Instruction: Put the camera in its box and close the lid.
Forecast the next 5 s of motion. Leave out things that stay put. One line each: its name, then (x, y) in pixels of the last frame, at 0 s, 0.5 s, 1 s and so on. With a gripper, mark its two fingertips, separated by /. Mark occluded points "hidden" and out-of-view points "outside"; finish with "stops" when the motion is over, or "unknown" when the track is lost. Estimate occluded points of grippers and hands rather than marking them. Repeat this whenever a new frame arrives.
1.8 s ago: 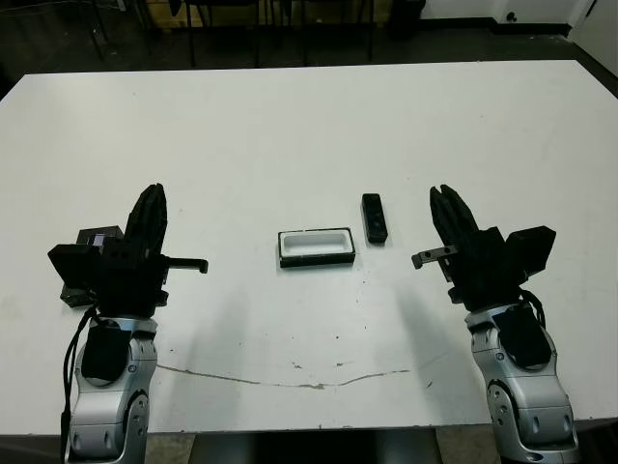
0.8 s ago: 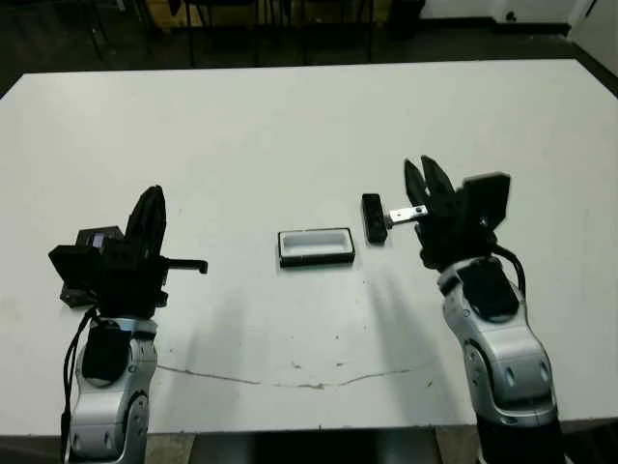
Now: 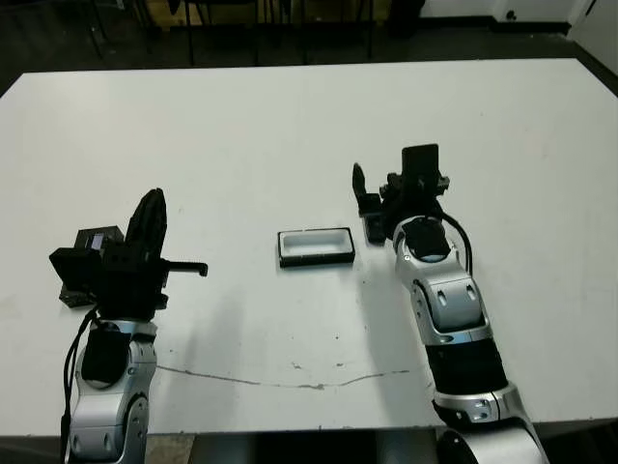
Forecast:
small black camera: (375, 218) (375, 218) (375, 218) (375, 218) (375, 218) (375, 218) (379, 218) (383, 218) (380, 218) (404, 198) (366, 160)
right gripper: (356, 162)/(432, 159) (361, 173)/(440, 170) (358, 184)/(437, 180) (358, 195)/(433, 188) (358, 208)/(429, 199) (357, 217)/(427, 212) (365, 218)/(414, 214) (372, 219)/(397, 216) (370, 219)/(395, 216) (392, 201)/(419, 196) (361, 171)/(380, 152)

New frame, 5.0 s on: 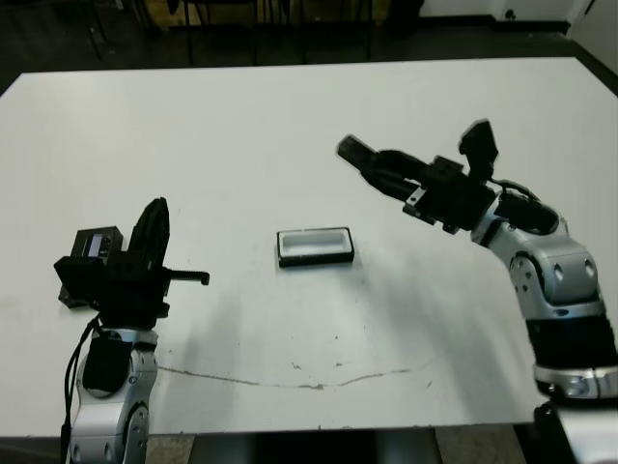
small black camera: (366, 160) (346, 199) (330, 230) (326, 231) (326, 228) (327, 225) (329, 229) (330, 240) (325, 242) (318, 243) (313, 244)
right gripper: (361, 171)/(380, 152) (346, 209)/(352, 186) (333, 240)/(329, 214) (329, 241)/(325, 216) (329, 239)/(325, 214) (330, 235)/(327, 210) (333, 240)/(329, 215) (332, 247)/(329, 226) (327, 249)/(324, 228) (320, 250)/(317, 230) (319, 243)/(316, 217)

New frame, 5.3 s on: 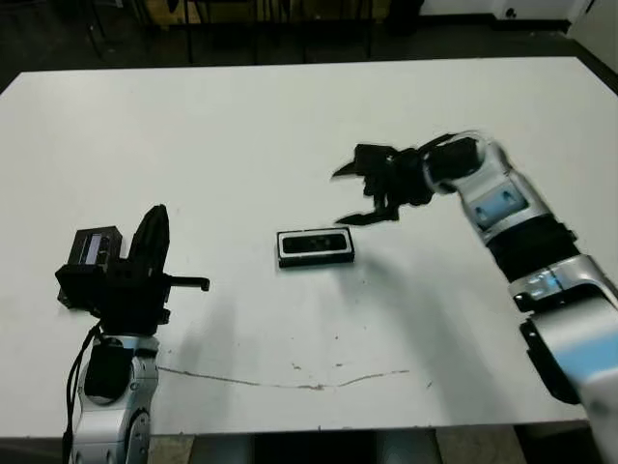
left gripper: (155, 206)/(162, 204) (155, 207)/(162, 205) (73, 182)/(82, 180) (9, 210)/(69, 213) (10, 237)/(106, 238) (12, 250)/(104, 251) (21, 253)/(109, 254) (28, 260)/(113, 261) (33, 270)/(119, 270) (44, 279)/(117, 276) (59, 286)/(115, 277)
right gripper: (335, 222)/(332, 177) (347, 170)/(389, 98) (419, 192)/(465, 164) (448, 192)/(458, 188) (449, 197)/(459, 192) (450, 200)/(459, 196) (451, 202)/(460, 197) (450, 203)/(460, 199) (448, 206)/(458, 201) (447, 208)/(456, 204) (447, 211)/(456, 206)

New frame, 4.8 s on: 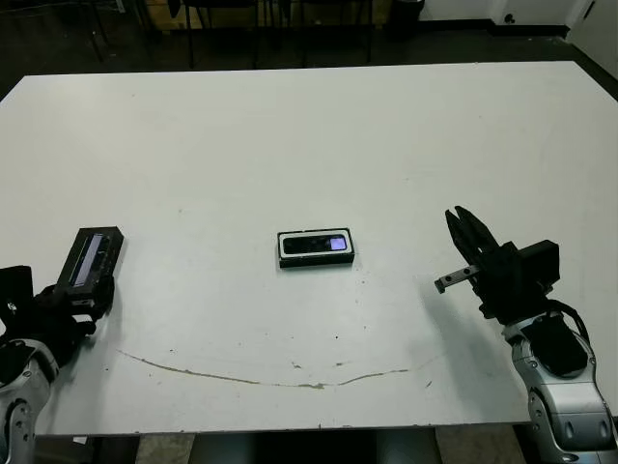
black box lid: (88, 266) (97, 266) (143, 200) (197, 204) (251, 207) (295, 211) (297, 218) (299, 224) (305, 230) (309, 235) (313, 237)
left gripper: (55, 285)/(111, 276) (64, 286)/(121, 278) (109, 219)/(159, 227) (164, 211)/(202, 229) (219, 204)/(246, 230) (263, 198)/(280, 232) (267, 202)/(283, 234) (271, 207)/(285, 237) (276, 221)/(288, 251) (279, 229)/(290, 260) (283, 230)/(294, 262)
right gripper: (446, 210)/(456, 206) (447, 212)/(457, 207) (437, 219)/(446, 216) (434, 211)/(442, 207) (430, 203)/(438, 198) (427, 196)/(434, 191) stops

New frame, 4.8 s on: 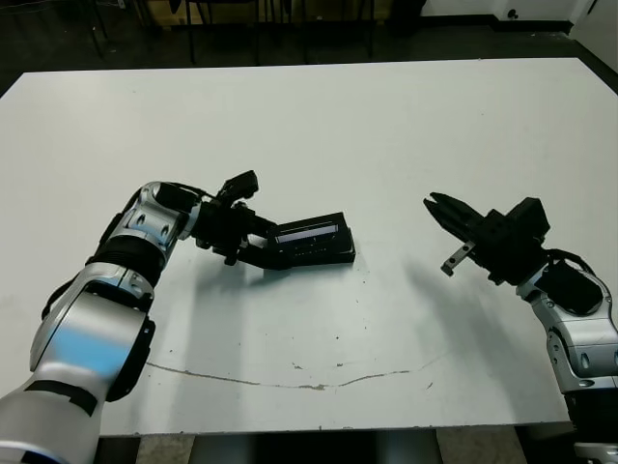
left gripper: (280, 230)/(292, 262) (287, 229)/(297, 263) (289, 229)/(298, 266) (284, 228)/(291, 271) (279, 228)/(284, 276) (248, 237)/(250, 291) (181, 223)/(213, 262) (240, 168)/(270, 182) (279, 191)/(297, 197) (306, 235)/(312, 239) (305, 238)/(311, 241)
right gripper: (424, 200)/(431, 193) (424, 200)/(431, 193) (423, 201)/(430, 194) (422, 204)/(429, 197) (421, 206)/(428, 199) (420, 210)/(427, 203) (422, 212)/(430, 205) (430, 217)/(438, 211) stops

